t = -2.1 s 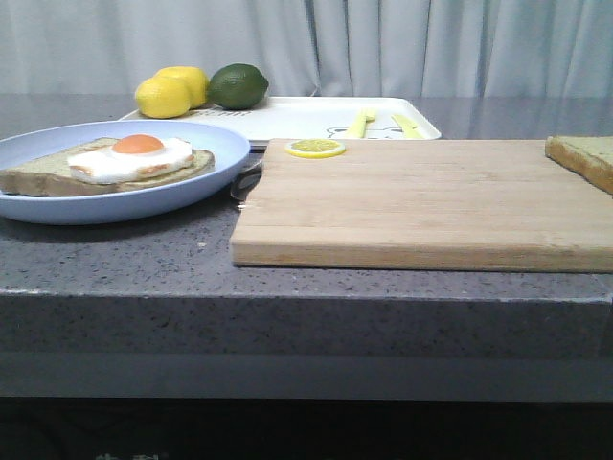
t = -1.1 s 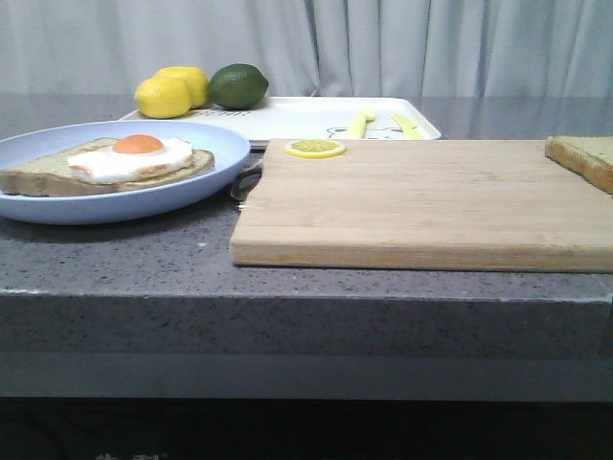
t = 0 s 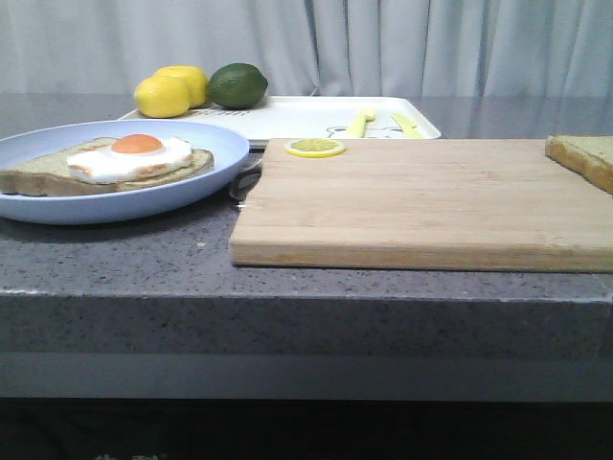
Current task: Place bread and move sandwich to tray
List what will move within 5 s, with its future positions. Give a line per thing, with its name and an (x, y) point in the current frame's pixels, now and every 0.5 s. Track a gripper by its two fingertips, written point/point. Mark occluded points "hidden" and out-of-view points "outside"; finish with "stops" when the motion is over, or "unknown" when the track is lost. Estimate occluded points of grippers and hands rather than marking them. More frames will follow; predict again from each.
plain bread slice: (594, 161) (594, 161) (594, 161) (594, 161) (594, 161) (595, 153) (597, 142) (591, 132) (562, 62) hidden hidden

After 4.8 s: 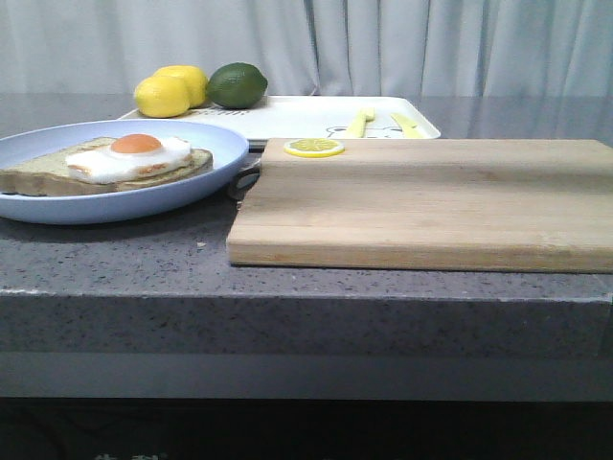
robot's left gripper: outside outside outside outside outside outside outside outside outside outside/(14, 127) outside/(34, 176)
robot's right gripper: outside (191, 29)/(193, 33) (211, 104)/(214, 109) (194, 79)/(219, 125) (325, 46)/(346, 69) outside outside outside outside outside outside

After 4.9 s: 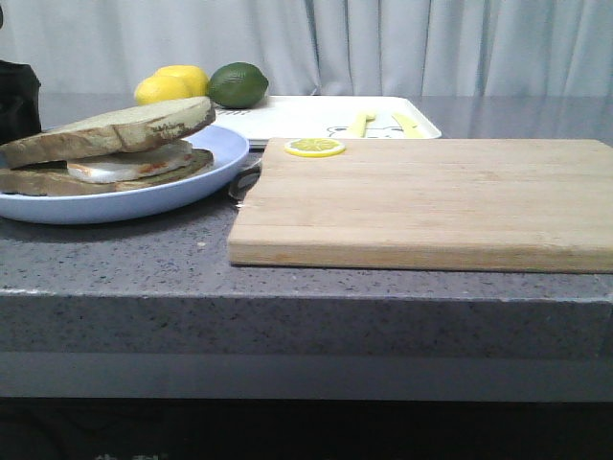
plain bread slice: (109, 132) (107, 132) (112, 97) (158, 5) (260, 24) (273, 67) (281, 88) stops
light blue plate: (105, 172) (103, 172) (107, 133) (155, 29) (259, 47) (269, 90) (277, 113) stops
bread slice with fried egg: (111, 168) (109, 168) (110, 135) (153, 27) (259, 50) (270, 92) (282, 109) stops
robot's left gripper: outside/(33, 173) (12, 181)/(24, 180) outside outside (203, 66)/(205, 65) (212, 111)/(214, 109) (198, 112)/(215, 97) (186, 20)/(187, 20) outside outside outside

